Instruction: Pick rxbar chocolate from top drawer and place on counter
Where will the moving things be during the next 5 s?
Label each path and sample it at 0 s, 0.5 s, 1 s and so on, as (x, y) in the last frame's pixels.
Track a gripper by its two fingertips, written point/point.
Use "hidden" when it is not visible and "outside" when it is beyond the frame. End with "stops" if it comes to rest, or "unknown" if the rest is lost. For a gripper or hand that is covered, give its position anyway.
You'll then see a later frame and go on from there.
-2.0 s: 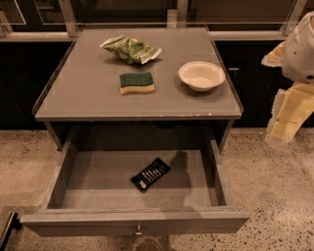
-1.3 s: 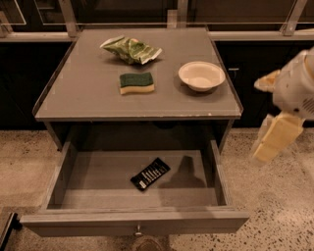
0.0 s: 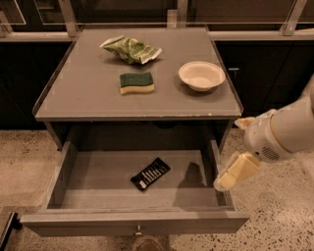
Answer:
robot gripper with yellow fingers: (217, 186)/(236, 123) (193, 198)/(218, 140) (180, 199)/(207, 142) (172, 195)/(199, 142) (156, 191)/(182, 139) (142, 189)/(168, 137) (138, 188)/(166, 140) (134, 188)/(164, 143) (133, 187)/(165, 145) (134, 186)/(166, 145) (136, 186)/(168, 147)

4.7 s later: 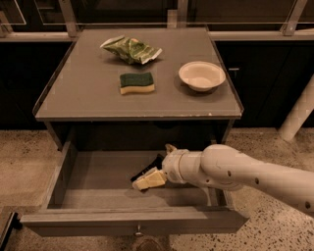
robot gripper with yellow fingers: (134, 186)/(167, 146) (135, 187)/(167, 148) (133, 190)/(165, 152) (133, 190)/(166, 153) (132, 191)/(167, 158) (130, 192)/(167, 158) (129, 190)/(168, 159) (131, 185)/(168, 158) (132, 184)/(168, 158) (135, 181)/(166, 159) (138, 177)/(163, 159)

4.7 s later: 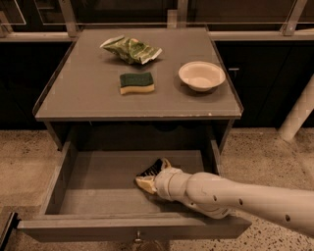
black rxbar chocolate bar: (153, 173) (153, 172) (159, 164) (169, 147) (175, 135) (178, 134) (180, 141) (180, 135) (173, 110) (164, 99) (156, 88)
robot gripper with yellow fingers: (136, 179)/(164, 159) (139, 176)/(162, 159) (146, 166)/(166, 151) (158, 147)/(175, 135) (164, 134)/(182, 124) (165, 134)/(184, 122) (166, 142)/(184, 126) (165, 138)/(184, 119) (157, 117)/(176, 93) (150, 105)/(167, 82) (142, 93)/(158, 72)

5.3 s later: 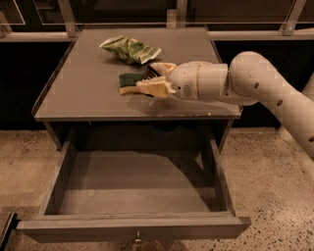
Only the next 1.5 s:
black rxbar chocolate bar: (150, 80) (147, 83) (143, 98) (141, 109)
robot gripper with yellow fingers: (137, 85)/(152, 65) (135, 88)/(148, 68) (134, 99)/(152, 66) (135, 105)/(158, 62)

